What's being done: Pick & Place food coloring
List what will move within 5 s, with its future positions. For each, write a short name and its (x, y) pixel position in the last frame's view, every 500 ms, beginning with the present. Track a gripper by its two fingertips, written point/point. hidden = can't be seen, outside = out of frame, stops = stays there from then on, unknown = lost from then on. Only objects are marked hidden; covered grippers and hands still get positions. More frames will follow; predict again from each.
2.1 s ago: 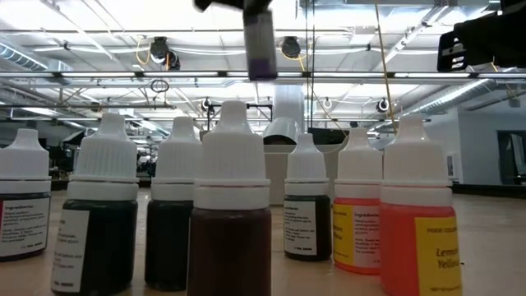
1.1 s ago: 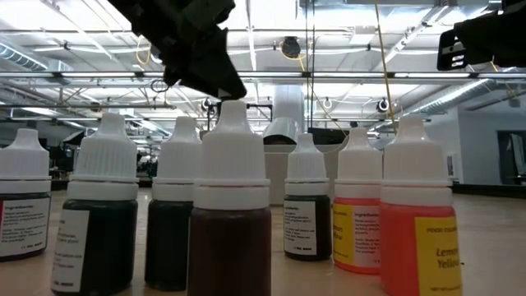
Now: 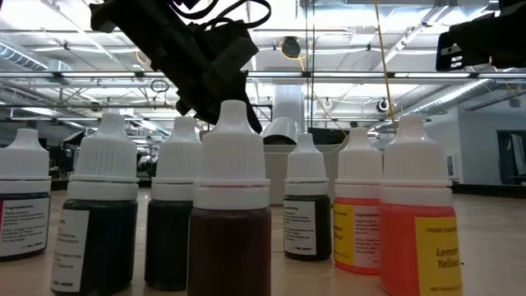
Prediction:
robot's left gripper: (243, 148)/(250, 147) (238, 144)/(245, 142) (229, 141)/(235, 139) (227, 139)/(240, 137) (234, 76)/(245, 60) (170, 25)/(169, 24) (183, 28)/(183, 28) (165, 59)/(165, 59) (166, 94)/(166, 94) (165, 90)/(165, 90) (164, 82)/(164, 81)
robot's right gripper: (451, 16)/(451, 16) (451, 16)/(451, 16) (451, 16)/(451, 16) (451, 16)/(451, 16) (451, 16)/(451, 16) (450, 15)/(450, 15) (429, 36)/(429, 36) (427, 39)/(427, 39) (406, 43)/(406, 43) outside outside

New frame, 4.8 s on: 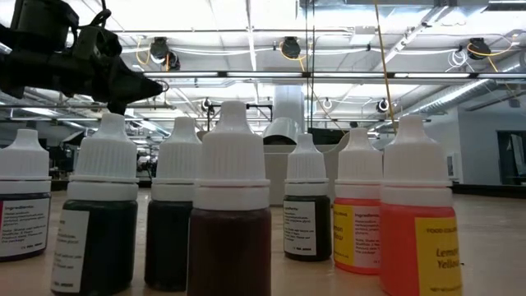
green-capped food coloring bottle: hidden hidden hidden hidden hidden hidden hidden hidden (304, 42) (283, 106) (266, 135)
robot's right gripper: outside outside/(519, 17) outside outside outside outside outside outside (313, 2)/(310, 11) (278, 94)/(277, 97) (262, 107)/(263, 110)

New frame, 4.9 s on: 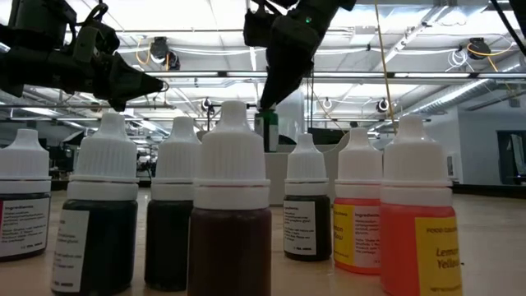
green-capped food coloring bottle: (266, 131) (263, 151) stops
robot's left gripper: (165, 84)/(165, 83) (165, 85)/(165, 84) (165, 86)/(165, 85) (165, 86)/(165, 85) (165, 88)/(165, 87) (165, 87)/(165, 86) (165, 91)/(165, 91) stops
robot's right gripper: (266, 104)/(266, 107) (267, 130)/(267, 131) (262, 138)/(263, 139) (257, 115)/(259, 119) outside outside outside outside outside outside/(478, 28) outside/(488, 12)

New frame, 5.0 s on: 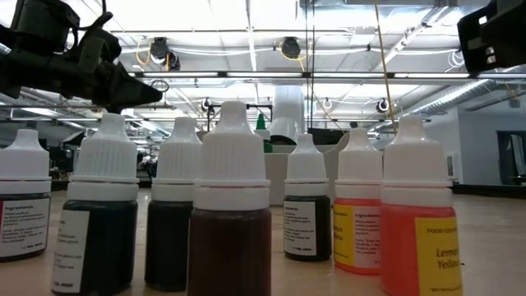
blue-capped food coloring bottle: hidden hidden hidden hidden hidden hidden (515, 25) (356, 6) (284, 48) (268, 93) (270, 120)
robot's right gripper: outside/(488, 12) outside outside outside outside outside outside outside (277, 19)/(277, 29) (262, 77)/(265, 82) (271, 94)/(275, 97)

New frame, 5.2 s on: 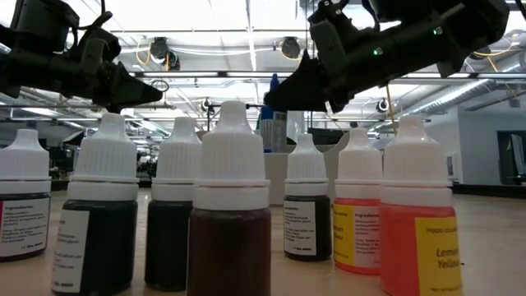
blue-capped food coloring bottle: (274, 127) (268, 136) (267, 139) (265, 155) (260, 157) (259, 157) (260, 157) (263, 157) stops
robot's left gripper: (165, 95)/(165, 94) (165, 95)/(165, 94) (165, 95)/(165, 94) (165, 95)/(165, 94) (165, 95)/(165, 94) (165, 95)/(165, 94) (165, 95)/(165, 94) (165, 95)/(165, 94) (165, 95)/(165, 94) (165, 94)/(165, 93) (162, 105)/(162, 104)
robot's right gripper: (271, 100)/(275, 104) (264, 105)/(269, 108) (266, 112)/(270, 115) (263, 131)/(268, 134) (260, 135)/(264, 138) (260, 136)/(265, 140) (259, 135)/(266, 139) (274, 80)/(278, 87) outside (412, 20)/(412, 20) (415, 47)/(415, 47)

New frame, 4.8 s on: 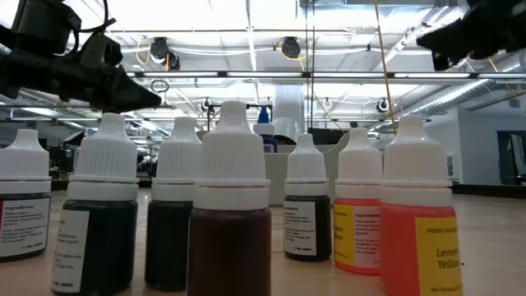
robot's left gripper: (163, 101)/(163, 100) (170, 61)/(169, 59) (175, 4)/(174, 2) (55, 16)/(44, 6) outside outside outside outside outside outside outside
robot's right gripper: (415, 38)/(415, 38) (422, 39)/(422, 39) (431, 37)/(431, 37) (434, 44)/(434, 44) stops

